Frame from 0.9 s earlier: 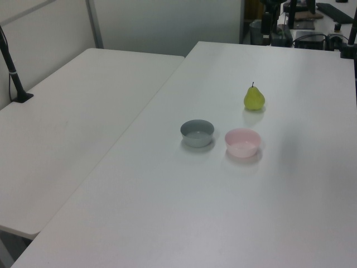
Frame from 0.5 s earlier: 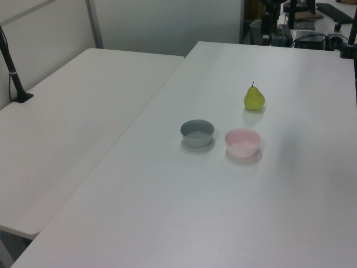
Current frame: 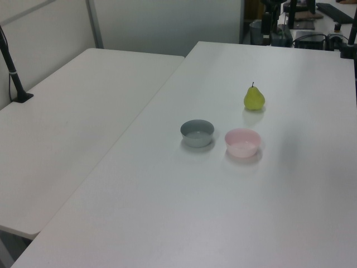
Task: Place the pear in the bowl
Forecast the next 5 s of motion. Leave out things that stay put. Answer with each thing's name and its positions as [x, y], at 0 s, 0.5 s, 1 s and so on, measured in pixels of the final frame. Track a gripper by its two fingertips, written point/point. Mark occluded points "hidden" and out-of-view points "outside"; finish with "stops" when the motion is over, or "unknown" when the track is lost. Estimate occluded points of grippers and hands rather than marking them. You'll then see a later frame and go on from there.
green pear: [254, 99] [254, 99] [254, 99] [254, 99] [254, 99] [254, 99] [254, 99] [255, 81] [255, 60] [247, 56] [238, 85]
gripper: [273, 33]/[267, 45] [275, 31]/[270, 42] [276, 31]/[273, 42] [266, 62]/[263, 74] [260, 87]/[257, 99] [258, 94]/[256, 107] [257, 97]/[256, 108] [259, 88]/[257, 98] [260, 52]/[259, 62] [251, 55]/[250, 65] [242, 83]/[241, 95]

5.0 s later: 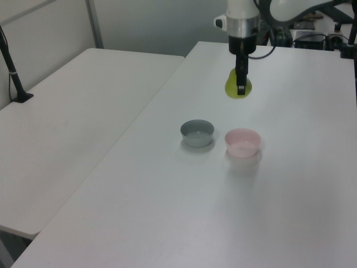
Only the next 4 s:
green pear: [238, 85] [245, 102] [242, 121] [241, 132] [242, 138] [245, 139] stops
gripper: [242, 82]/[241, 94] [248, 99]/[248, 111] [245, 124]/[246, 137] [244, 128]/[245, 141] [245, 130]/[246, 144] [244, 127]/[245, 143] [241, 94]/[239, 110] [247, 54]/[242, 68] [256, 39]/[248, 51]

